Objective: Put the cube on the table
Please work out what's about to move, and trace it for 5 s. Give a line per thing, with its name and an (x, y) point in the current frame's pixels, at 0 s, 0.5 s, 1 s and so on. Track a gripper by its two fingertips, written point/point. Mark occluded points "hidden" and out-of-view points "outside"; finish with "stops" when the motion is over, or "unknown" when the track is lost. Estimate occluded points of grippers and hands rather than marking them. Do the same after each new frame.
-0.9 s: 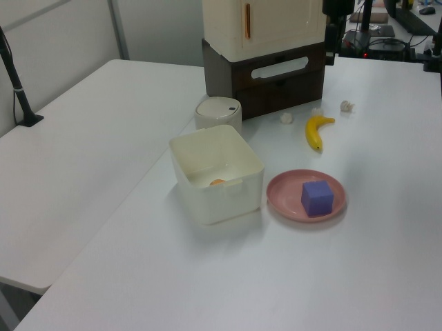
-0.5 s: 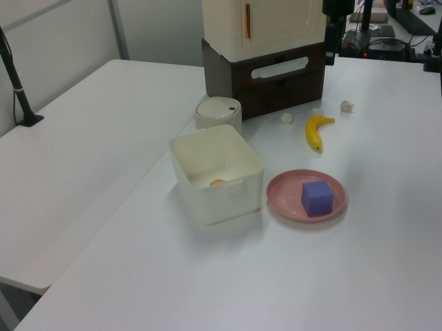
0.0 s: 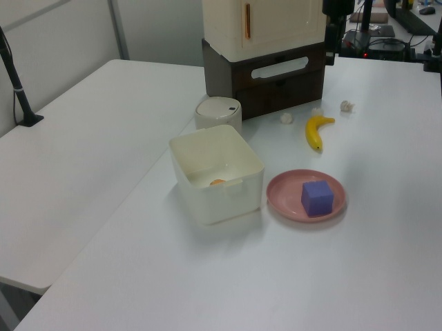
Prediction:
purple cube: (317, 199) (317, 199) (317, 199) (317, 199) (317, 199) (317, 199) (317, 198) (315, 197) (313, 195) (309, 190) (302, 163)
gripper: (337, 54)/(330, 66) (336, 59)/(331, 70) (335, 79)/(335, 92) (336, 102)/(341, 117) (333, 116)/(340, 131) (328, 138)/(337, 155) (323, 168)/(331, 188) (321, 176)/(328, 198) (321, 178)/(326, 198) (320, 181)/(322, 192) (313, 155)/(312, 165)

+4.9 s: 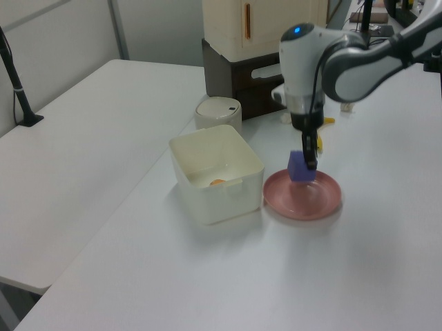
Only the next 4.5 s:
purple cube: (302, 166) (301, 139) (294, 127) (287, 133) (285, 137) stops
gripper: (314, 159)/(314, 169) (313, 125)/(310, 134) (306, 121)/(301, 129) (305, 117)/(297, 134) (311, 101)/(301, 117) (323, 67)/(312, 81) (320, 63)/(309, 77) (327, 59)/(317, 71) stops

